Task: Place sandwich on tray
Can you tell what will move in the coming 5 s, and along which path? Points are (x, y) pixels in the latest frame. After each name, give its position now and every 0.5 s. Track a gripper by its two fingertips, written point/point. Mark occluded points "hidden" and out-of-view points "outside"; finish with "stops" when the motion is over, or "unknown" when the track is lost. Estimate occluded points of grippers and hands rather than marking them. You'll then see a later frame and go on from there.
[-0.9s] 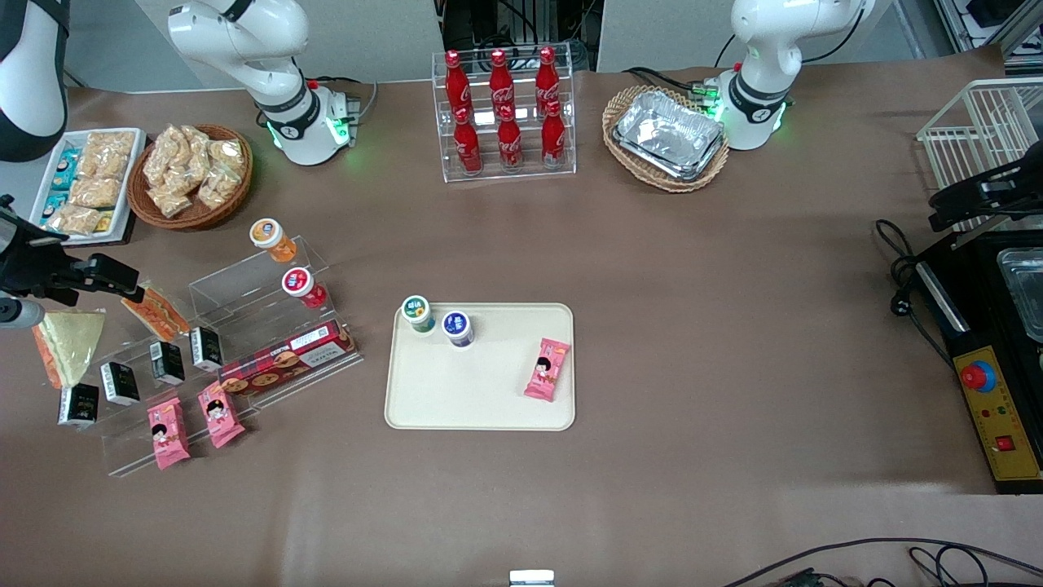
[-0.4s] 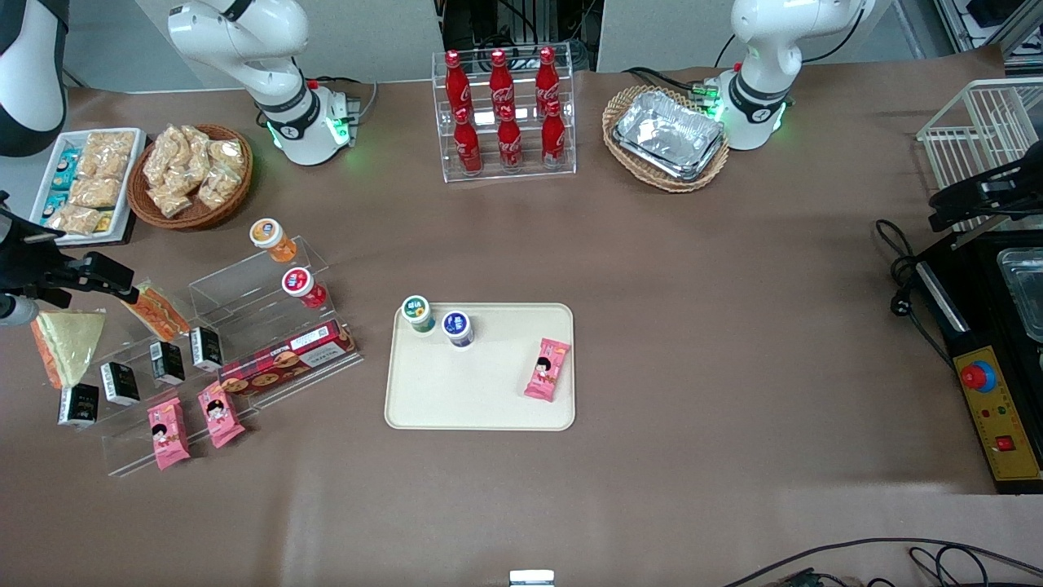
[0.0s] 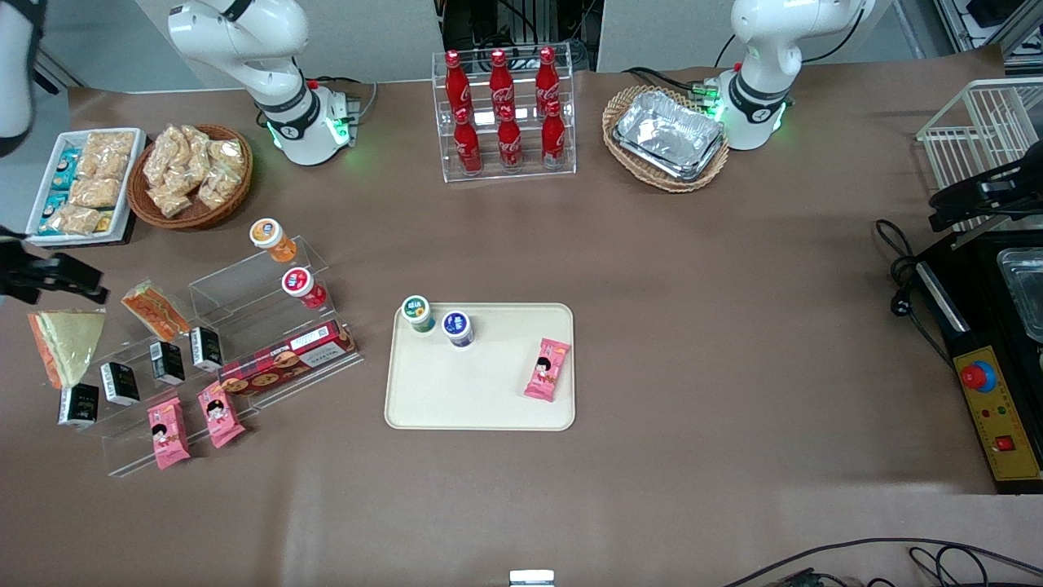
wrapped triangular sandwich: (67, 344) (67, 344) (67, 344) (67, 344) (67, 344) (67, 344) (67, 344) (75, 342) (97, 336) (123, 332) (226, 341)
black two-finger gripper: (106, 298)/(101, 279) outside outside (21, 302)/(7, 284) (59, 312)/(45, 295) (78, 315)/(70, 300) (74, 322)/(69, 306) (80, 324)/(78, 309) (100, 319)/(101, 307) (124, 316)/(128, 306) (226, 335)/(228, 322)

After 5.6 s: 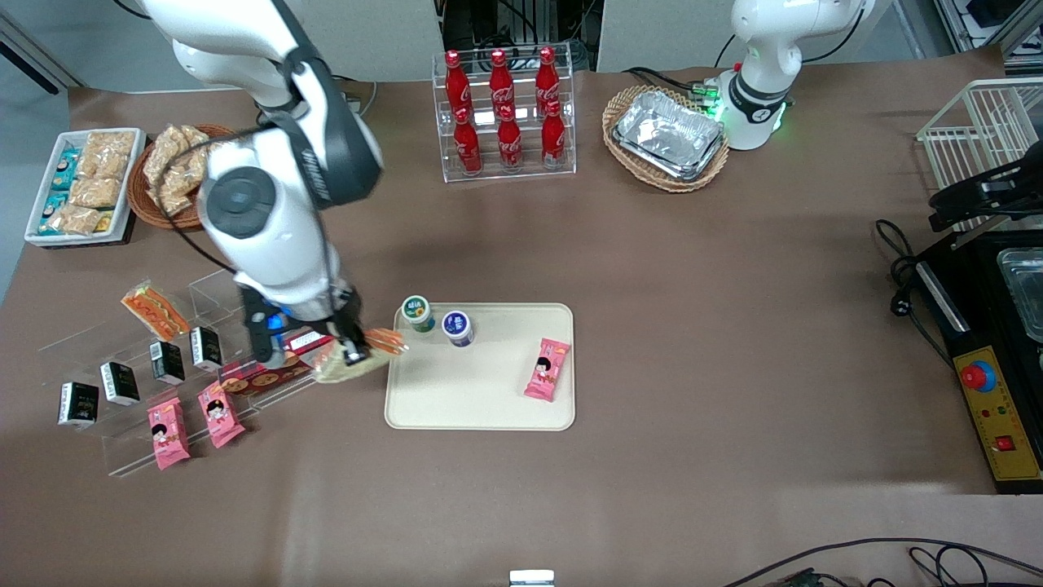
wrapped triangular sandwich: (359, 354) (415, 375) (453, 386) (473, 388) (470, 390) stops
black two-finger gripper: (357, 360)/(359, 344) (414, 386)/(416, 367) (448, 399)/(449, 377) (470, 401)/(470, 380) (471, 405)/(471, 382) (468, 413)/(468, 384) (457, 415)/(456, 382) (400, 396)/(404, 371) (325, 377)/(335, 362) (256, 349)/(262, 335) (187, 318)/(189, 300)

